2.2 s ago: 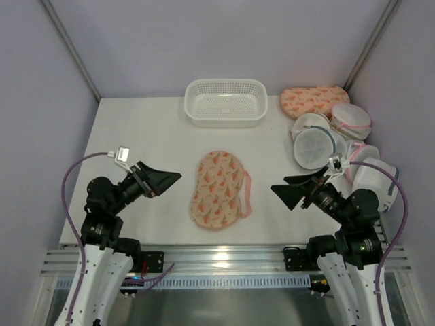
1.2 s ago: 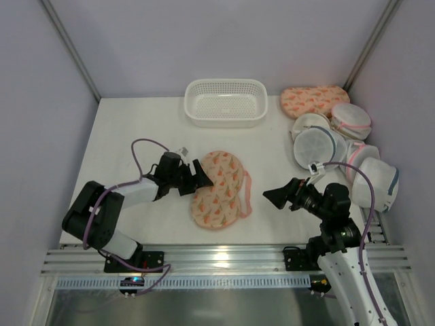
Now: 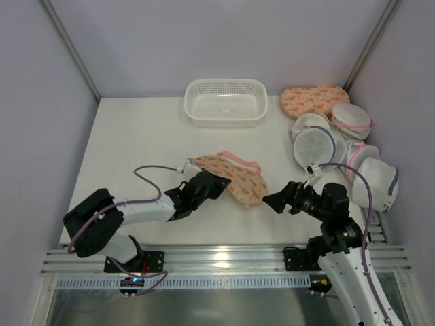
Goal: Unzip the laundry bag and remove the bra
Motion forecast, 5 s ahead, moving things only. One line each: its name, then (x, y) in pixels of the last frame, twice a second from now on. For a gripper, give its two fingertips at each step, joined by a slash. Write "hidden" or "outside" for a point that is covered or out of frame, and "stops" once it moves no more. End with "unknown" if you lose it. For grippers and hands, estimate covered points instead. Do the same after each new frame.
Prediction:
peach patterned laundry bag: (234, 176) (230, 176) (226, 176) (221, 177) (223, 178) (226, 178) (226, 180) (223, 182) (229, 181) (240, 179) (232, 180)
robot's left gripper: (229, 180)/(229, 180) (227, 181)/(227, 181) (223, 176)/(223, 176) (220, 179)/(220, 179) (221, 178)/(221, 177) (223, 180)/(223, 180) (224, 181)/(224, 181) (214, 191)/(214, 191) (218, 185)/(218, 185) (208, 197)/(218, 187) (207, 211)/(215, 198)
robot's right gripper: (263, 198)/(277, 196) (244, 209)/(262, 203) (232, 209)/(248, 203) (223, 216)/(245, 211) (228, 218)/(246, 216) (231, 205)/(244, 205) (245, 205)/(245, 205) (256, 208)/(256, 208) (257, 212)/(257, 212) (257, 213)/(257, 213) (224, 215)/(224, 215)

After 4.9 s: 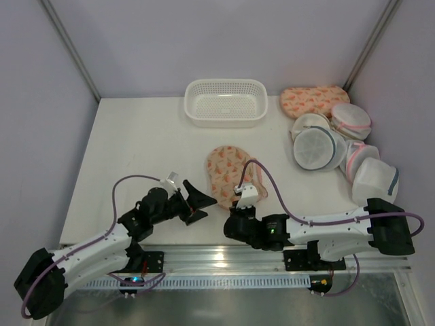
peach patterned laundry bag: (233, 179) (231, 184) (231, 184) (230, 185) (237, 188) (244, 190) (239, 189) (230, 187) (226, 189) (225, 191) (222, 187)
robot's left gripper: (207, 213)/(216, 200) (210, 214)/(220, 199) (221, 198)/(221, 197) (215, 201)/(216, 200) (220, 198)/(221, 198) (220, 200)/(234, 195) (193, 206)/(209, 198) (191, 223)/(200, 207) (196, 213)/(202, 195) (200, 204)/(203, 197) (199, 199)/(199, 199)
robot's right gripper: (232, 213)/(232, 213) (217, 219)/(217, 219) (219, 221)/(219, 221) (237, 222)/(237, 222) (256, 219)/(256, 218) (263, 216)/(263, 216) (248, 213)/(248, 213) (218, 212)/(219, 212) (206, 217)/(206, 216) (206, 219)/(207, 219) (221, 217)/(221, 217)

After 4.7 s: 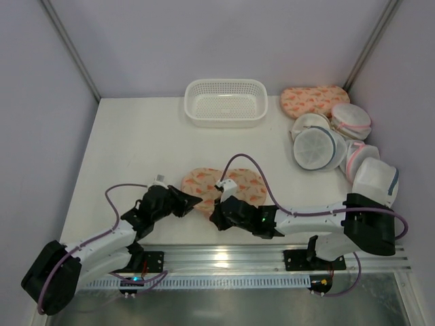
peach patterned laundry bag: (224, 188) (220, 186) (217, 183) (237, 181) (239, 183) (233, 185) (229, 185) (227, 182) (228, 177) (232, 175) (229, 174)
robot's left gripper: (200, 199)/(200, 199) (198, 197)/(198, 197) (193, 188)/(193, 188) (208, 173)/(216, 162) (196, 190)/(206, 176) (207, 206)/(219, 192) (223, 201)/(223, 201) (219, 194)/(220, 194) (223, 188)/(223, 188) (217, 188)/(229, 181) (197, 204)/(213, 194)
robot's right gripper: (211, 218)/(211, 218) (227, 216)/(228, 216) (246, 216)/(247, 216) (253, 215)/(253, 215) (240, 216)/(241, 216) (219, 218)/(219, 218) (218, 219)/(219, 219) (230, 223)/(230, 223) (248, 219)/(249, 219) (264, 210)/(265, 210) (252, 211)/(252, 211)

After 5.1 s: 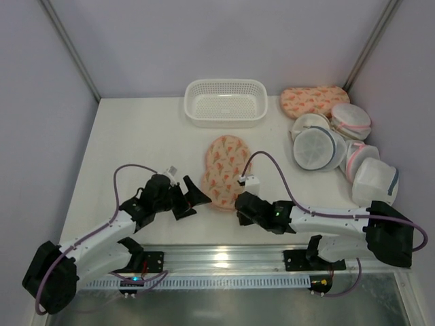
peach patterned laundry bag: (227, 174) (226, 176) (244, 181) (242, 179) (242, 180) (247, 183) (247, 183) (249, 183) (250, 184) (253, 186) (261, 190)
robot's left gripper: (196, 210)/(210, 199) (204, 210)/(217, 196) (215, 203)/(216, 202) (214, 197)/(214, 197) (207, 201)/(218, 191) (195, 199)/(208, 186) (180, 200)/(193, 189) (168, 204)/(180, 193) (167, 207)/(180, 195) (180, 204)/(193, 193) (200, 201)/(215, 191)
robot's right gripper: (238, 214)/(238, 214) (218, 217)/(218, 217) (217, 217)/(217, 217) (231, 217)/(231, 217) (246, 217)/(247, 217) (259, 215)/(278, 213) (234, 201)/(257, 195) (206, 199)/(225, 191) (222, 198)/(223, 198) (258, 194)/(259, 194) (275, 207)/(275, 207)

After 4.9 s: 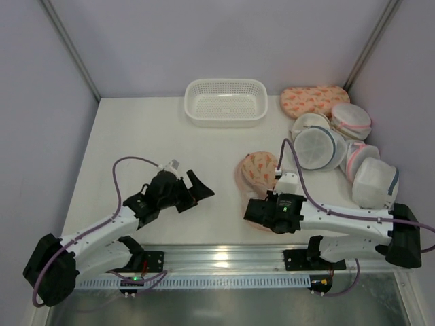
peach patterned laundry bag: (260, 190) (262, 190) (264, 190) (268, 190) (281, 186) (288, 194) (291, 198) (291, 198) (291, 198) (290, 198) (280, 201)
pink satin bra: (260, 188) (261, 188) (262, 188) (264, 188) (268, 190) (281, 194) (286, 196) (286, 196) (286, 196) (285, 196) (275, 198)
robot's left gripper: (198, 202)/(213, 193) (203, 197)/(217, 188) (201, 196)/(215, 187) (201, 197)/(216, 188) (212, 199)/(224, 191) (233, 196)/(245, 187) (255, 198)/(266, 189) (261, 199)/(269, 193) (259, 201)/(274, 193) (267, 200)/(274, 196) (259, 200)/(260, 200)
robot's right gripper: (277, 205)/(277, 205) (259, 209)/(264, 210) (280, 207)/(280, 207) (301, 202)/(301, 202) (324, 186)/(324, 186) (328, 175)/(347, 196) (321, 178)/(344, 196) (304, 183)/(327, 196) (301, 183)/(324, 196) (302, 183)/(325, 196) (295, 186)/(316, 196)

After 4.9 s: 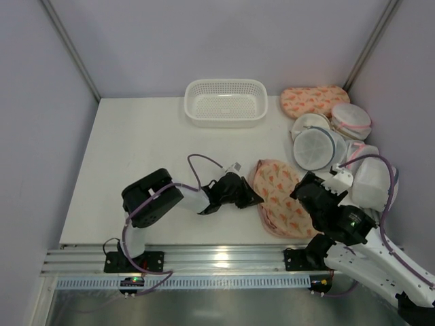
peach patterned laundry bag: (283, 200) (255, 208) (238, 210) (234, 210) (233, 210) (233, 210) (233, 210) (233, 210) (235, 208) (238, 206) (247, 200)
pink satin bra: (279, 198) (250, 204) (234, 206) (230, 206) stops
robot's left gripper: (262, 200)/(262, 200) (237, 199)/(237, 199) (205, 209)/(221, 206) (178, 200)/(198, 192) (163, 206)/(181, 196) (163, 206)/(182, 196) (163, 206)/(182, 196) (163, 206)/(182, 196) (164, 207)/(182, 196) (165, 207)/(183, 197) (171, 206)/(188, 196)
robot's right gripper: (297, 185)/(318, 196) (261, 193)/(281, 194) (225, 204)/(243, 198) (217, 211)/(236, 203) (216, 222)/(234, 213) (223, 220)/(241, 211) (220, 225)/(237, 216) (222, 228)/(239, 219) (229, 222)/(231, 221) (242, 216)/(242, 216) (283, 188)/(290, 189)

